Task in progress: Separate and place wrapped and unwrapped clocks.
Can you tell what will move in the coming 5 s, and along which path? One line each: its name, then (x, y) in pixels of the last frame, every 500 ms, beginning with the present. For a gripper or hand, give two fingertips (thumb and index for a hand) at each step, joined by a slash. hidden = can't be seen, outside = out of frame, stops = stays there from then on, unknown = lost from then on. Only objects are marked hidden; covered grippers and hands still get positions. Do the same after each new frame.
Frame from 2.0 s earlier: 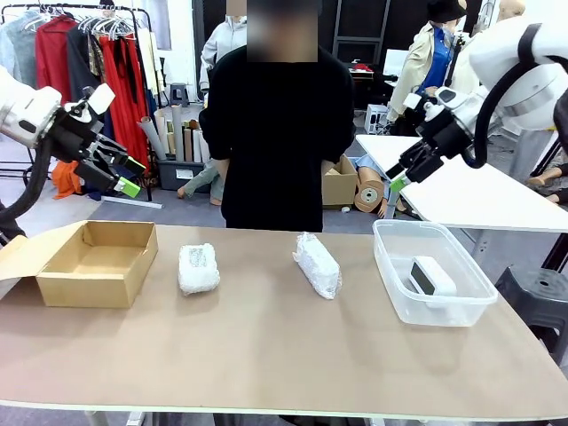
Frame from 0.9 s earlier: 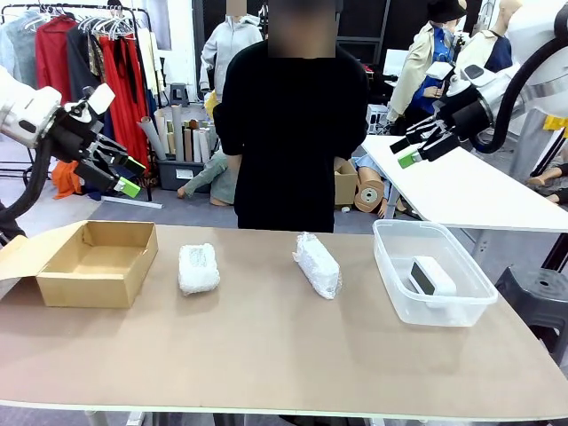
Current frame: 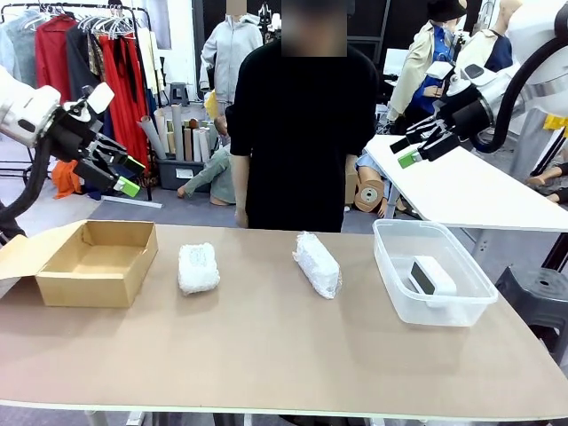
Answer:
hand on the left: (247, 227)/(243, 234) (218, 227)/(212, 232) (196, 194)/(197, 200) (258, 176)/(252, 184) (276, 189)/(276, 202) (294, 202)/(300, 220) (300, 204)/(308, 223) (298, 199)/(306, 217) (294, 195)/(302, 212) stops
robot's left gripper: (136, 191)/(142, 171) (136, 191)/(142, 171) (136, 191)/(142, 171) (136, 191)/(142, 171) (136, 191)/(142, 171) (136, 191)/(142, 171) (136, 191)/(143, 171) (155, 186)/(157, 170) (183, 185)/(177, 172) (225, 197)/(208, 186) (251, 208)/(231, 197)

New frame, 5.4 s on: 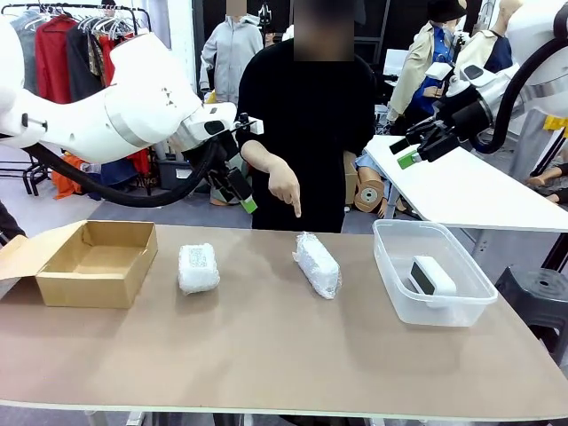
hand on the left: (292, 200)/(298, 217) (295, 199)/(301, 216) (295, 200)/(301, 217) (296, 200)/(303, 217) (297, 201)/(304, 217) (297, 201)/(304, 217) (297, 201)/(304, 217) (300, 202)/(306, 219) (302, 204)/(308, 221) (302, 205)/(309, 221) outside
robot's left gripper: (252, 208)/(232, 197) (252, 207)/(232, 197) (278, 194)/(247, 190) (308, 198)/(274, 199) (329, 219)/(294, 220) (341, 226)/(308, 229) (341, 230)/(307, 232) (343, 234)/(309, 239) (338, 243)/(306, 250) (335, 247)/(304, 254) (333, 253)/(302, 260)

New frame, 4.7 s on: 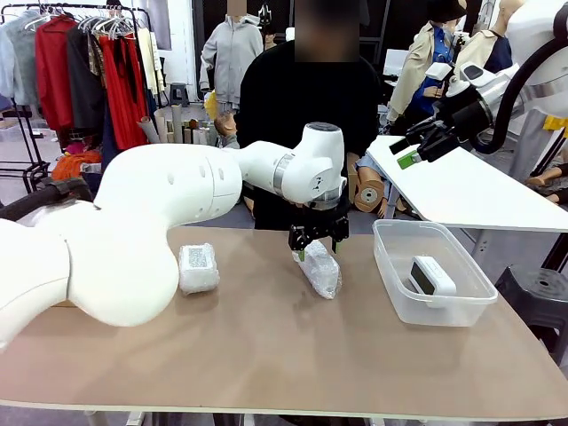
long bubble-wrapped clock: (318, 265) (318, 259) (318, 252) (319, 246) (298, 235) (278, 225) (275, 227) (279, 223) (279, 211) (277, 198) (275, 185)
robot's left gripper: (334, 249)/(303, 256) (330, 257)/(302, 263) (325, 257)/(308, 260) (325, 239)/(306, 240) (320, 227)/(299, 223) (297, 220)/(276, 214) (293, 224)/(273, 218) (296, 223)/(275, 217) (296, 202)/(275, 196) (293, 177)/(271, 172) (293, 178)/(271, 172)

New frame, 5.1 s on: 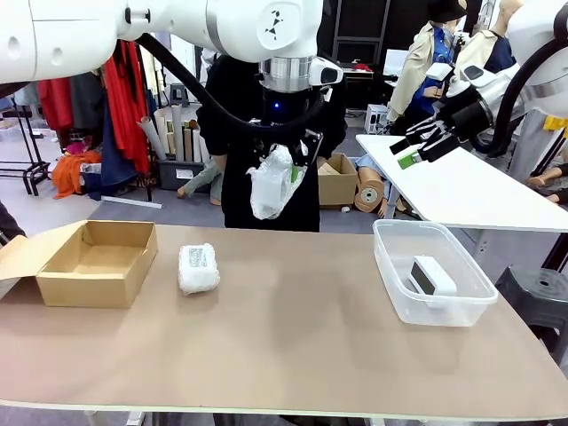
long bubble-wrapped clock: (275, 182) (275, 182) (268, 184) (221, 175) (146, 173) (106, 180) (90, 187) (91, 188) (80, 196) (80, 211) (79, 217)
robot's left gripper: (293, 178)/(271, 172) (293, 178)/(271, 172) (293, 183)/(271, 177) (246, 170)/(225, 163) (166, 169)/(144, 160) (110, 180)/(86, 170) (110, 184)/(85, 174) (110, 185)/(86, 175) (99, 191)/(75, 183) (97, 206)/(74, 199) (95, 211)/(73, 206)

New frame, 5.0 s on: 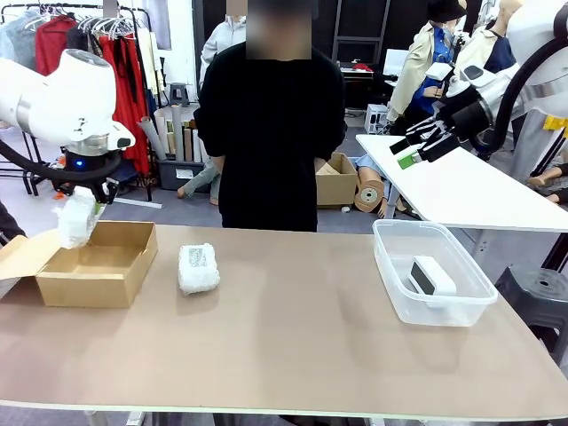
long bubble-wrapped clock: (79, 217) (82, 220) (84, 222) (86, 224) (84, 225) (84, 226) (83, 227) (83, 231) (78, 240) (75, 249) (78, 253)
robot's left gripper: (95, 211)/(73, 206) (97, 210)/(75, 206) (99, 216)/(78, 211) (101, 218)/(81, 213) (99, 219)/(80, 213) (99, 219)/(79, 213) (98, 221)/(79, 216) (98, 225)/(79, 219) (93, 235)/(73, 229) (89, 246)/(68, 240) (92, 254)/(73, 247)

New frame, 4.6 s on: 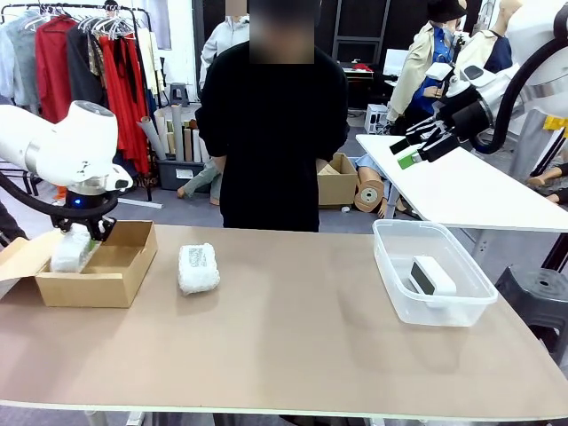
robot's left gripper: (89, 249)/(69, 243) (93, 253)/(74, 247) (94, 255)/(74, 249) (101, 254)/(67, 243) (103, 243)/(67, 232) (105, 230)/(68, 222) (105, 230)/(68, 222) (118, 227)/(83, 221) (134, 203)/(105, 195) (145, 169)/(133, 157) (132, 154)/(137, 137)

